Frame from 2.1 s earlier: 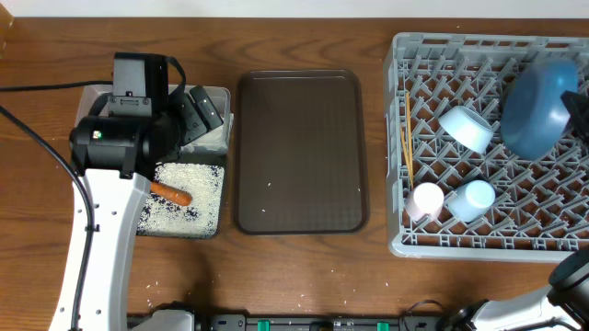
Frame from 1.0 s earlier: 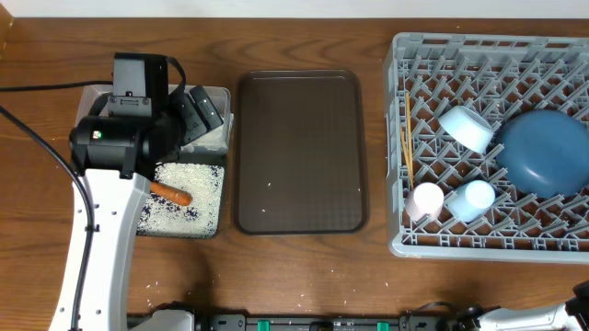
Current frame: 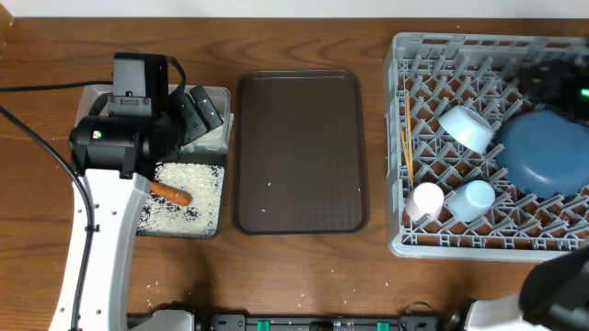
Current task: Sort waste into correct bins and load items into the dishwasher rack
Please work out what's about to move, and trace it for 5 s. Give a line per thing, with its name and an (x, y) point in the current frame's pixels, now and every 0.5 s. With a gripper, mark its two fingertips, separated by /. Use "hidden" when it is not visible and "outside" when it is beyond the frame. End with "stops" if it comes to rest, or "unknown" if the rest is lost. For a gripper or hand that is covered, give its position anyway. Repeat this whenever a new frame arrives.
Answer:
robot's right gripper: (511, 71)/(528, 80) (483, 79)/(538, 87) (485, 80)/(540, 88) (485, 77)/(542, 85) (531, 95)/outside (514, 210)/outside (482, 187)/(543, 193) (447, 179)/(501, 178) (430, 190)/(483, 185) (438, 188)/(492, 187) (447, 185)/(499, 190)

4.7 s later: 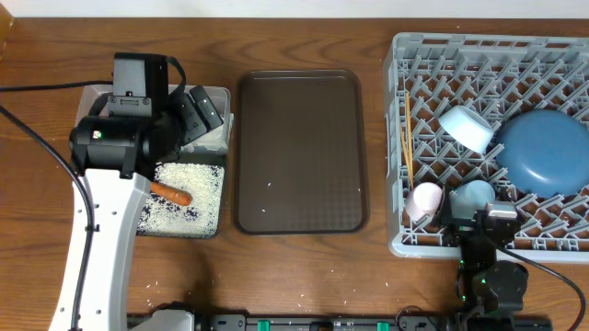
robot's left gripper: (162, 132)/(210, 110) (162, 132)/(210, 110) (162, 132)/(210, 110) (162, 132)/(210, 110) (151, 148)/(200, 126) (128, 240)/(178, 217) (127, 236)/(173, 215) (152, 181)/(194, 173) (172, 190)/(211, 183) (169, 186)/(218, 189) (161, 186)/(211, 189)

